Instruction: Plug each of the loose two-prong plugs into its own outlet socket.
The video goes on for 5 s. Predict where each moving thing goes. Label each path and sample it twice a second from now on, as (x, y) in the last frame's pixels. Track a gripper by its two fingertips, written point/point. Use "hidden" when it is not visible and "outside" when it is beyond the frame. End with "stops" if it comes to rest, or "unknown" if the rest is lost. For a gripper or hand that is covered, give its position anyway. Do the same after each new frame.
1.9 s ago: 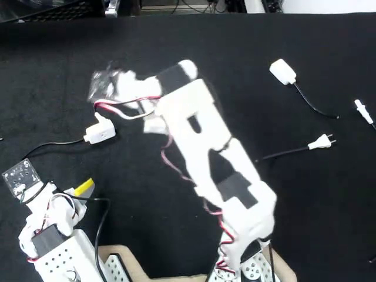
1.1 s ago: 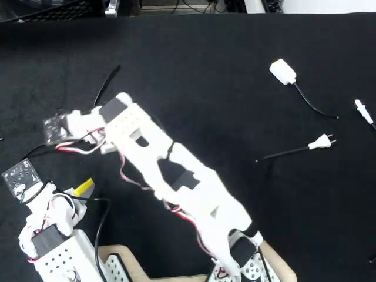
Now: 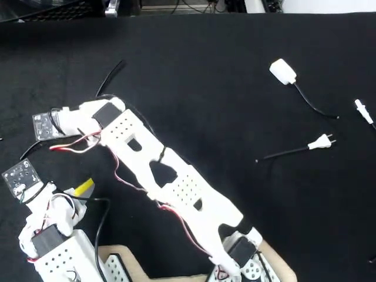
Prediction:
white two-prong plug with black cord: hidden hidden hidden (135, 53) (140, 51) (146, 55) hidden hidden (146, 55) stops
left gripper: (94, 184)/(91, 179) (94, 184)/(91, 179) (94, 184)/(91, 179) (94, 184)/(91, 179) (94, 183)/(91, 178) (94, 184)/(91, 179) (94, 184)/(91, 179) (94, 184)/(91, 179) (95, 184)/(92, 179) (98, 184)/(95, 179) (123, 188)/(121, 182)
right gripper: (98, 137)/(95, 122) (102, 136)/(99, 122) (114, 104)/(117, 90) (118, 68)/(128, 57) (125, 67)/(135, 56) (127, 61)/(142, 50) (127, 53)/(144, 41) (127, 44)/(147, 32) (186, 44)/(214, 34) (280, 72)/(310, 69) (281, 91)/(308, 93)

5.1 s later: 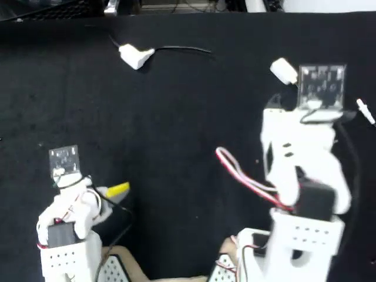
left gripper: (129, 189)/(128, 183) (122, 186)/(121, 181) (94, 175)/(92, 169) (64, 159)/(62, 154) outside outside outside outside outside outside outside
right gripper: (276, 95)/(303, 97) (227, 118)/(250, 118) (223, 131)/(243, 130) (223, 133)/(243, 131) (223, 133)/(243, 131) (222, 133)/(242, 131) (217, 136)/(236, 133) (213, 138)/(231, 135) stops

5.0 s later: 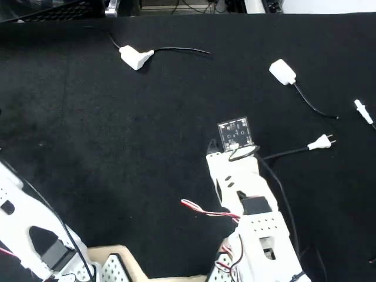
white two-prong plug with black cord: hidden hidden (61, 69) (105, 90) (148, 110) (182, 132) (176, 159) (173, 176) stops
left gripper: outside outside (56, 89)/(58, 79) (96, 110)/(100, 102) (135, 131)/(141, 126) (165, 152)/(174, 148) (159, 169)/(167, 165) (156, 168)/(163, 164) (162, 173)/(169, 169) (170, 204)/(177, 201) (167, 200)/(173, 198)
right gripper: (213, 139)/(231, 135) (213, 139)/(231, 135) (213, 139)/(231, 135) (213, 139)/(232, 135) (214, 139)/(232, 135) (214, 139)/(233, 135) (214, 139)/(233, 135) (214, 138)/(233, 135) (216, 137)/(234, 134) (220, 136)/(239, 133) (231, 134)/(250, 133)

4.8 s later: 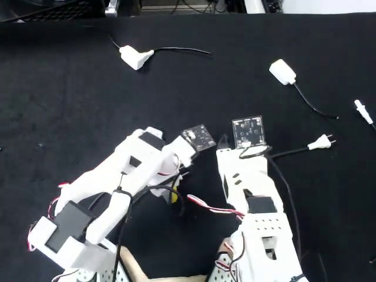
white two-prong plug with black cord: (173, 178) hidden hidden hidden hidden (95, 157) hidden hidden hidden hidden (114, 161)
left gripper: (169, 203)/(175, 201) (164, 194)/(172, 195) (172, 183)/(180, 187) (185, 148)/(193, 151) (154, 143)/(160, 149) (108, 152)/(114, 159) (92, 170)/(102, 181) (96, 170)/(115, 193) (100, 164)/(121, 187) (107, 161)/(122, 175) (112, 158)/(123, 165)
right gripper: (224, 135)/(243, 133) (241, 133)/(260, 134) (253, 133)/(273, 135) (256, 133)/(276, 136) (242, 115)/(264, 117) (229, 114)/(251, 114) (221, 121)/(243, 119) (219, 123)/(240, 120) stops

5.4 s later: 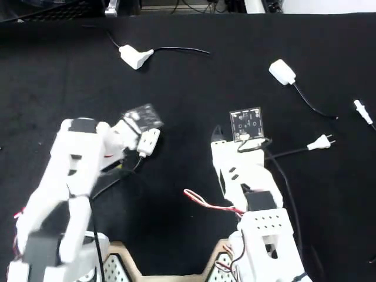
white two-prong plug with black cord: hidden hidden (169, 136) (169, 131) (172, 127) (187, 120) (191, 127) (185, 127) (181, 132) (178, 137) (174, 139)
left gripper: (115, 157)/(123, 164) (147, 130)/(156, 140) (167, 128)/(174, 139) (167, 125)/(174, 135) (170, 121)/(178, 131) (182, 113)/(194, 126) (186, 120)/(197, 135) (179, 120)/(189, 134) (177, 125)/(186, 138) (174, 129)/(183, 143) (170, 131)/(180, 145)
right gripper: (217, 125)/(238, 122) (222, 120)/(242, 116) (202, 120)/(223, 115) (208, 117)/(220, 115) (211, 115)/(217, 115) (204, 118)/(210, 116) (204, 122)/(210, 120) (186, 132)/(192, 128) (193, 128)/(199, 126) (200, 125)/(206, 123) (200, 125)/(206, 123)

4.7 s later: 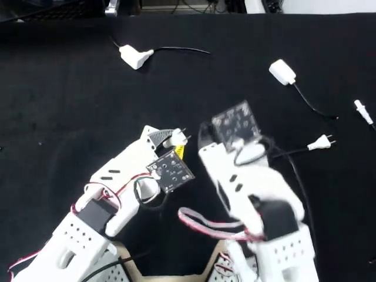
white two-prong plug with black cord: (176, 139) (173, 138) (169, 138) (165, 138) hidden hidden hidden hidden hidden hidden hidden
left gripper: (173, 130)/(182, 145) (169, 132)/(178, 145) (164, 133)/(175, 145) (159, 134)/(171, 145) (157, 129)/(168, 135) (155, 123)/(165, 125) (154, 121)/(164, 119) (155, 122)/(164, 120) (154, 121)/(163, 118) (152, 118)/(162, 115) (150, 116)/(160, 113)
right gripper: (203, 124)/(209, 122) (199, 127)/(204, 124) (194, 129)/(200, 126) (190, 132)/(196, 129) (196, 128)/(202, 126) (202, 125)/(208, 124) (206, 123)/(211, 122) stops

